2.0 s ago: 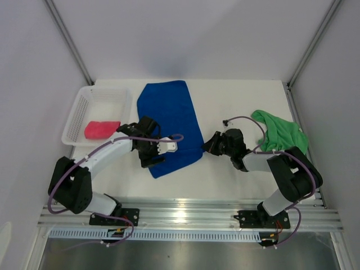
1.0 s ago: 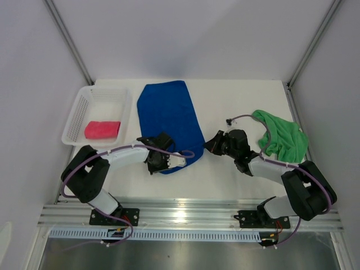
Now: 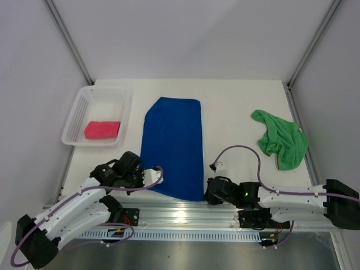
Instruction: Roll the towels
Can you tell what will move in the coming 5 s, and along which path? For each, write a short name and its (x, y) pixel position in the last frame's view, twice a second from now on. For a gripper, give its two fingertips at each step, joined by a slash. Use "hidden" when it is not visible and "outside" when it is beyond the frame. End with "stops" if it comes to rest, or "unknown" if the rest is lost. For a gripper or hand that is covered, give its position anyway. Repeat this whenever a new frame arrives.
blue towel: (173, 150) (177, 137) (180, 125) (184, 66) (192, 52) (188, 85) (180, 124) (174, 147) (175, 143) (176, 140) (180, 99)
robot's left gripper: (140, 187)/(140, 187) (146, 164)/(146, 164) (159, 116)/(159, 116) (154, 25)/(154, 25) (154, 13)/(154, 13) (151, 80)/(151, 80) (143, 161)/(143, 161) (137, 183)/(137, 183) (139, 172)/(139, 172) (143, 162)/(143, 162) (161, 80)/(161, 80)
robot's right gripper: (204, 197)/(204, 197) (209, 164)/(209, 164) (217, 124)/(217, 124) (230, 25)/(230, 25) (239, 11)/(239, 11) (228, 81)/(228, 81) (214, 147)/(214, 147) (206, 183)/(206, 183) (212, 172)/(212, 172) (218, 171)/(218, 171) (219, 85)/(219, 85)

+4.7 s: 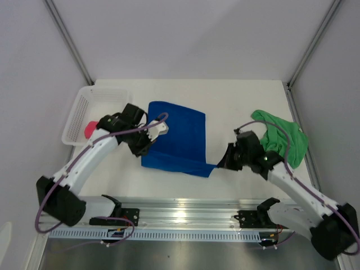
blue towel: (176, 140) (183, 69) (185, 63) (182, 122) (182, 150) (180, 152) (179, 155) (178, 157) (177, 159) stops
robot's left gripper: (146, 154)/(146, 154) (142, 47)/(142, 47) (142, 53)/(142, 53) (143, 142)/(143, 142) (137, 183)/(137, 183) (137, 172)/(137, 172) (136, 191)/(136, 191) (131, 189)/(132, 197) (135, 153)/(141, 165) (157, 118)/(167, 123) (159, 114)/(168, 118)
robot's right gripper: (218, 165)/(218, 165) (223, 33)/(223, 33) (231, 36)/(231, 36) (218, 140)/(218, 140) (211, 186)/(211, 186) (214, 180)/(214, 180) (213, 194)/(213, 194) (206, 203)/(211, 203) (214, 151)/(225, 154) (210, 118)/(220, 120) (208, 115)/(217, 116)

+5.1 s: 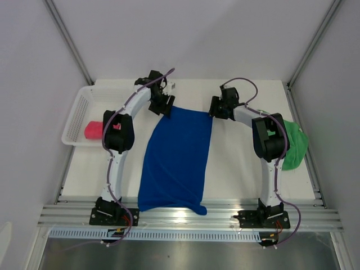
blue towel: (177, 161) (177, 161) (180, 160) (181, 160) (181, 160) (181, 160) (181, 160) (181, 160) (181, 166) stops
robot's left gripper: (160, 115)/(169, 118) (159, 132)/(167, 133) (155, 125)/(164, 127) (125, 129)/(135, 129) (125, 128)/(135, 128) (126, 128)/(136, 128) (127, 128)/(136, 128) (127, 128)/(136, 128) (127, 128)/(137, 128) (136, 129)/(145, 130) (139, 130)/(148, 131)
robot's right gripper: (208, 115)/(216, 116) (212, 118)/(212, 118) (222, 105)/(231, 106) (166, 101)/(175, 99) (167, 116)/(174, 113) (169, 116)/(177, 111) (172, 114)/(177, 112) (176, 116)/(176, 116) (189, 123)/(189, 123) (198, 134)/(201, 135) (199, 120)/(206, 120)

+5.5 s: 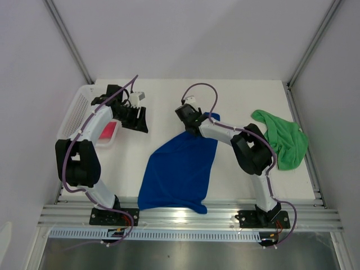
blue towel: (182, 168) (183, 167) (183, 167) (183, 163) (183, 161) (183, 161) (183, 161) (188, 160) (191, 157) stops
robot's left gripper: (139, 130)/(148, 132) (139, 130)/(148, 132) (139, 130)/(148, 132) (139, 130)/(147, 132) (138, 132)/(147, 134) (156, 119)/(162, 123) (173, 125)/(177, 131) (168, 121)/(172, 130) (164, 118)/(168, 127) (166, 101)/(174, 110) (173, 97)/(178, 108)
robot's right gripper: (193, 126)/(200, 124) (205, 132)/(206, 132) (204, 123)/(204, 123) (187, 111)/(187, 111) (179, 111)/(185, 111) (203, 96)/(205, 96) (218, 123)/(218, 123) (221, 118)/(221, 118) (222, 111)/(222, 111) (216, 105)/(217, 105) (217, 141)/(220, 141)

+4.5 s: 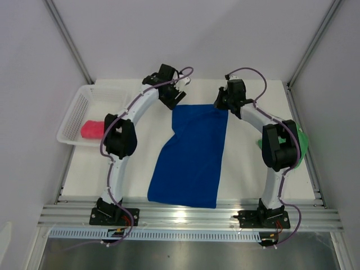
blue towel: (191, 157) (191, 157) (191, 157) (191, 157) (192, 157) (192, 157) (194, 157) (198, 157) (201, 157) stops
robot's left gripper: (166, 100)/(174, 108) (174, 97)/(178, 109) (180, 100)/(179, 112) (179, 93)/(175, 105) (173, 97)/(176, 110) (171, 102)/(177, 114) (168, 111)/(175, 121) (169, 103)/(177, 112) (147, 99)/(158, 105) (127, 112)/(140, 117) (125, 114)/(137, 118)
robot's right gripper: (215, 105)/(216, 105) (217, 145)/(220, 145) (219, 163)/(224, 163) (215, 170)/(220, 171) (218, 169)/(218, 169) (220, 169)/(220, 169) (224, 169)/(224, 169) (232, 167)/(232, 167) (220, 121)/(229, 121) (172, 106)/(176, 106) (173, 112)/(174, 112)

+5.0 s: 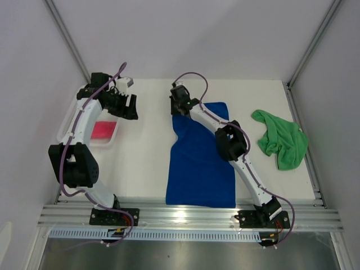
robot's left gripper: (125, 114)/(137, 118) (122, 114)/(134, 117) (120, 114)/(132, 117) (142, 123)/(151, 129) (171, 150)/(176, 159) (166, 150)/(172, 160) (171, 141)/(177, 151) (167, 181)/(164, 195) (172, 192)/(165, 204) (175, 197)/(175, 197) (174, 198)/(174, 198)
robot's right gripper: (173, 112)/(174, 112) (172, 106)/(172, 106) (166, 100)/(172, 103) (193, 85)/(193, 85) (219, 106)/(219, 106) (220, 103)/(220, 103) (222, 105)/(226, 106) (226, 160)/(233, 163) (227, 182)/(234, 185) (228, 186)/(233, 189) (229, 190)/(234, 193)

